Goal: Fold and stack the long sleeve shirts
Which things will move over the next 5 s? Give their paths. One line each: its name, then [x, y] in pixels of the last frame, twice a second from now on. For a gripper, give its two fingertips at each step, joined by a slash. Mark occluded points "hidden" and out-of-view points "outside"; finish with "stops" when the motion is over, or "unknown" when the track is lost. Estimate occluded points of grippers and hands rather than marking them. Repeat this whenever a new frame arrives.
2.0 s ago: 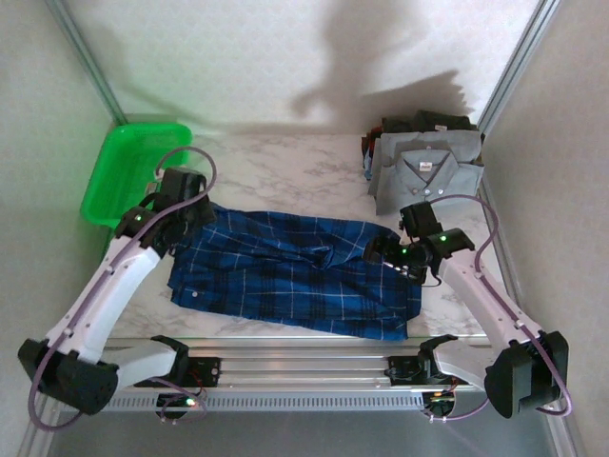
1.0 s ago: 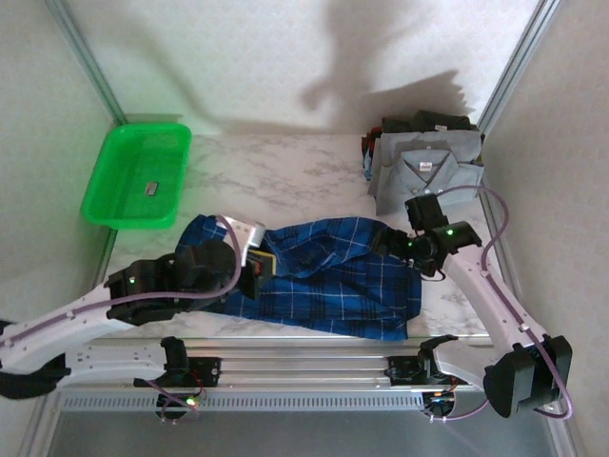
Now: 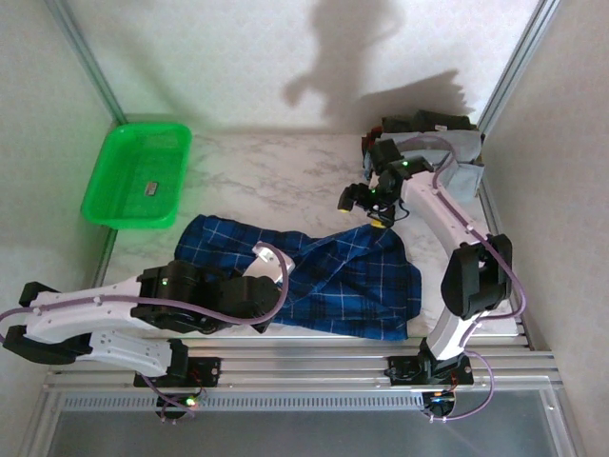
robot's left gripper: [278, 291]/[278, 291] [279, 292]/[280, 292] [282, 292]/[282, 293] [283, 298]/[284, 299] [265, 297]/[266, 298] [246, 292]/[282, 294] [257, 319]/[284, 309] [268, 307]/[288, 302] [288, 301]/[289, 301] [277, 277]/[280, 277] [270, 304]/[285, 307]
robot's right gripper: [345, 211]/[372, 222] [318, 225]/[342, 240] [307, 231]/[330, 247] [318, 225]/[318, 225] [366, 243]/[366, 243] [382, 317]/[382, 317] [378, 311]/[389, 321] [377, 302]/[400, 321] [381, 282]/[408, 302] [379, 288]/[406, 307] [374, 285]/[404, 304]

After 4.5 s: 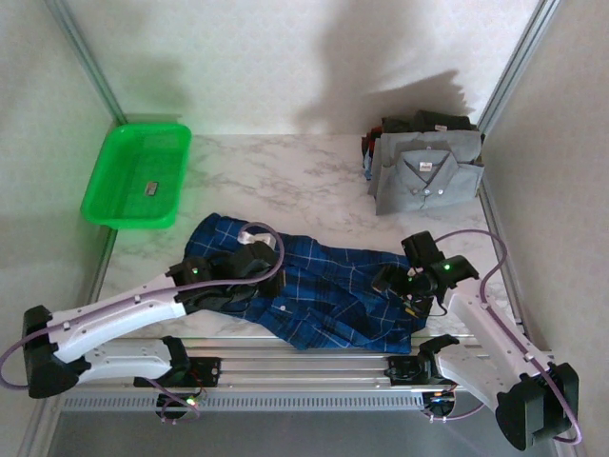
robot's left gripper: [277, 277]/[281, 277] [270, 305]/[285, 307] [275, 306]/[280, 307] [264, 299]/[280, 302] [270, 298]/[284, 302] [279, 301]/[279, 301] [264, 253]/[265, 253] [236, 228]/[237, 228] [237, 220]/[238, 220] [235, 196]/[235, 196] [244, 189]/[244, 189]
robot's right gripper: [379, 288]/[406, 307] [374, 285]/[404, 304] [373, 284]/[402, 304] [373, 284]/[402, 304] [372, 284]/[401, 304] [372, 284]/[401, 303] [371, 283]/[400, 302] [366, 272]/[394, 291] [361, 268]/[387, 286] [371, 251]/[388, 258] [355, 252]/[377, 260]

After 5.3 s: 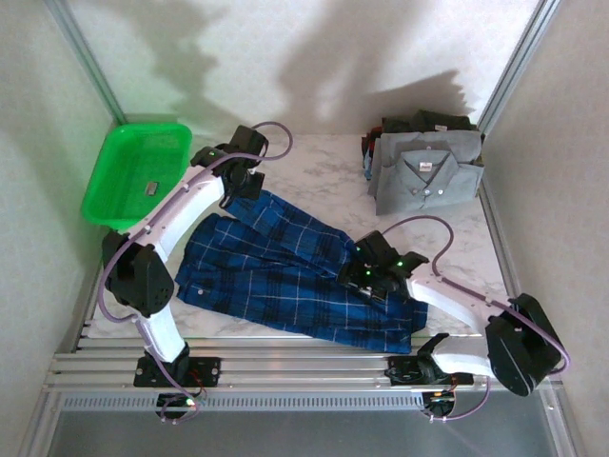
blue plaid shirt: [295, 276] [295, 277] [295, 278] [294, 282] [286, 295] [285, 298] stops
robot's left gripper: [245, 187]/[246, 187] [246, 189]/[246, 190] [245, 195]/[246, 195] [246, 195]/[247, 195] [247, 197]/[248, 197] [251, 199]/[251, 199] [250, 219]/[250, 219] [239, 228]/[239, 228] [220, 232]/[221, 232] [206, 252]/[207, 251] [207, 257]/[207, 257]
robot's right gripper: [343, 280]/[361, 289] [337, 271]/[351, 280] [344, 273]/[344, 273] [331, 299]/[331, 299] [320, 320]/[320, 320] [311, 304]/[326, 325] [354, 284]/[371, 300] [363, 298]/[369, 302] [373, 285]/[373, 285] [373, 281]/[373, 281] [369, 279]/[370, 279]

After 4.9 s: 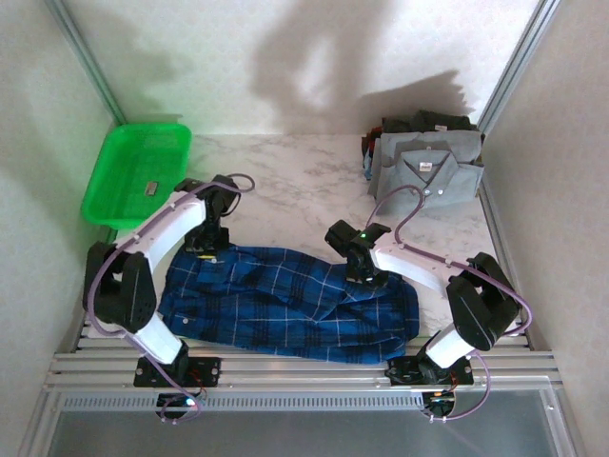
blue plaid shirt: [285, 303] [285, 303] [285, 303] [285, 303] [285, 303] [285, 303] [286, 304] [291, 306] [293, 307] [289, 303] [278, 289]
robot's left gripper: [207, 255]/[208, 255] [207, 267]/[207, 267] [217, 250]/[218, 250] [216, 260]/[216, 260] [214, 263]/[215, 263] [217, 256]/[217, 256] [217, 259]/[217, 259] [211, 257]/[211, 257] [198, 256]/[214, 259] [237, 222]/[255, 218] [214, 262]/[226, 254]
robot's right gripper: [370, 279]/[370, 279] [370, 279]/[371, 279] [365, 271]/[380, 275] [346, 293]/[363, 301] [368, 295]/[368, 295] [356, 288]/[371, 296] [351, 298]/[352, 298] [364, 298]/[364, 298] [365, 301]/[367, 302] [366, 295]/[383, 302] [339, 272]/[354, 280]

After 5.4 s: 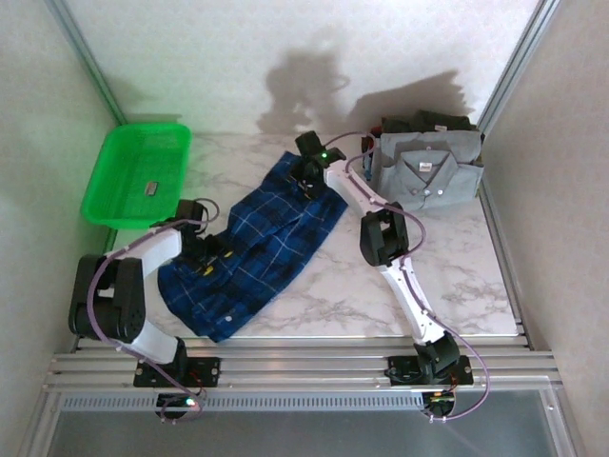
blue plaid shirt: [250, 251] [249, 249] [261, 245] [274, 237] [279, 226] [280, 225] [285, 224] [287, 224] [286, 221] [285, 215] [285, 206]
robot's left gripper: [213, 267]/[227, 255] [209, 228]/[228, 210] [218, 261]/[231, 253] [256, 263]/[271, 252] [221, 245]/[248, 227] [225, 269]/[252, 258] [238, 275]/[255, 267] [240, 274]/[253, 268] [248, 272]/[250, 271] [244, 272]/[244, 272] [252, 235]/[252, 234]
robot's right gripper: [291, 181]/[306, 193] [294, 181]/[316, 192] [281, 252]/[297, 258] [308, 204]/[322, 212] [291, 183]/[310, 193] [299, 234]/[325, 245] [303, 286]/[327, 300] [313, 287]/[336, 302] [325, 296]/[335, 302] [318, 290]/[318, 290] [310, 244]/[310, 244]

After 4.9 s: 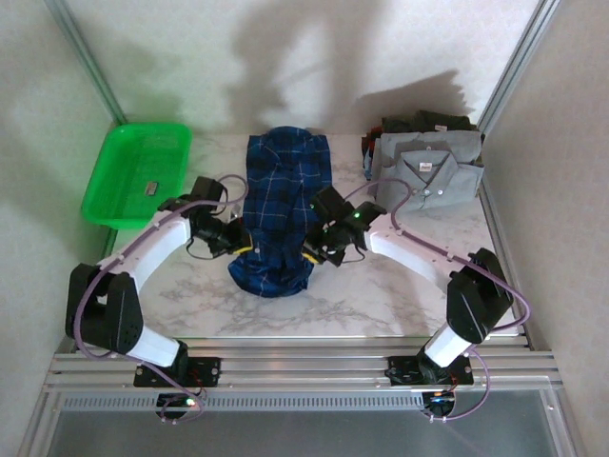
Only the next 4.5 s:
blue plaid shirt: [284, 211] [287, 193] [287, 188] stops
robot's left gripper: [249, 247]/[250, 247] [253, 213]/[253, 213] [252, 204]/[252, 204] [250, 206]/[251, 205] [228, 177]/[244, 154] [226, 230]/[247, 208] [245, 242]/[258, 228] [250, 222]/[259, 212] [256, 204]/[260, 200] [252, 173]/[263, 155]
robot's right gripper: [308, 256]/[308, 256] [317, 216]/[317, 216] [320, 205]/[320, 205] [315, 203]/[315, 203] [303, 181]/[316, 194] [318, 179]/[335, 191] [310, 230]/[322, 237] [304, 223]/[311, 228] [302, 203]/[306, 207] [303, 154]/[313, 167]

